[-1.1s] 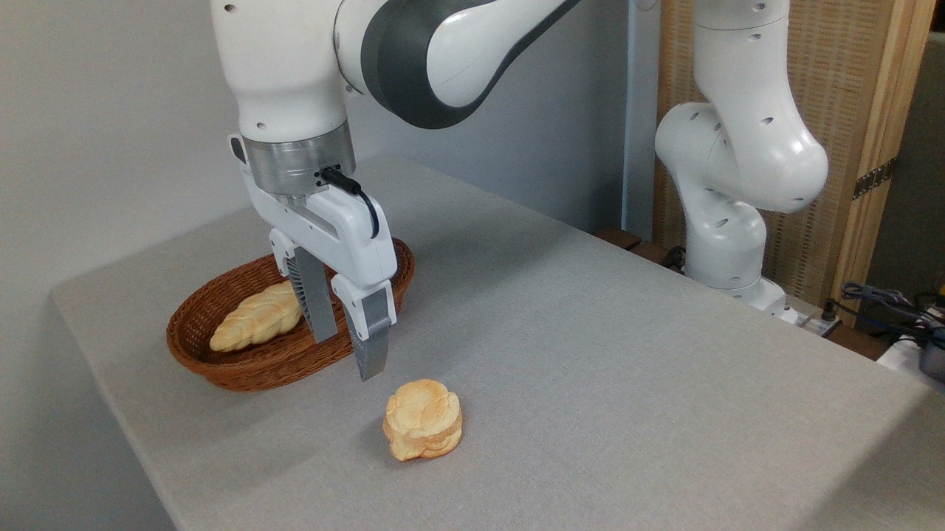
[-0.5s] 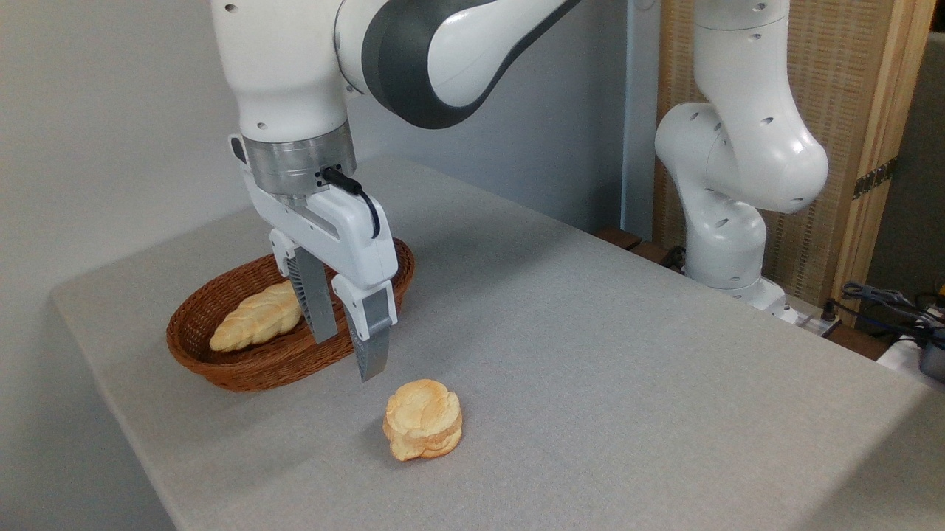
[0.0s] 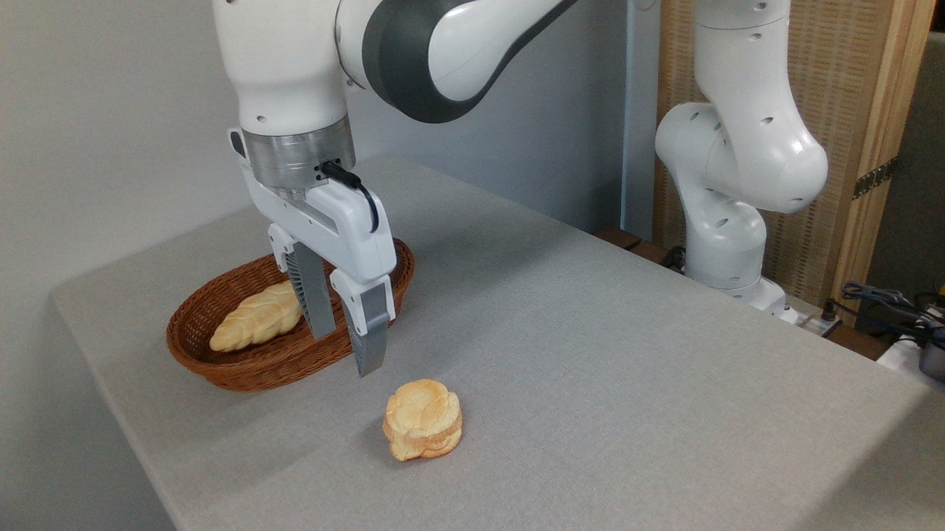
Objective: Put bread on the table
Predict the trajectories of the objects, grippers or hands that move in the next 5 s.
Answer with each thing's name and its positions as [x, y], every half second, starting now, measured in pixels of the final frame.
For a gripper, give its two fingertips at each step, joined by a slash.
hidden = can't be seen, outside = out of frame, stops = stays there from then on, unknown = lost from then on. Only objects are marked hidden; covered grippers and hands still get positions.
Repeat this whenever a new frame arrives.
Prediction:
long golden croissant bread: [264, 314] [264, 314] [264, 314] [264, 314] [264, 315] [260, 309] [253, 297] [247, 286] [314, 304] [410, 327] [443, 334]
robot gripper: [323, 335]/[369, 372] [275, 292]/[314, 323] [265, 296]/[302, 326] [255, 299]/[289, 329] [255, 303]/[288, 333] [252, 297]/[282, 325] [247, 287]/[273, 309] [242, 276]/[264, 294] [309, 291]/[332, 310] [403, 315]/[427, 334] [435, 326]/[465, 345]

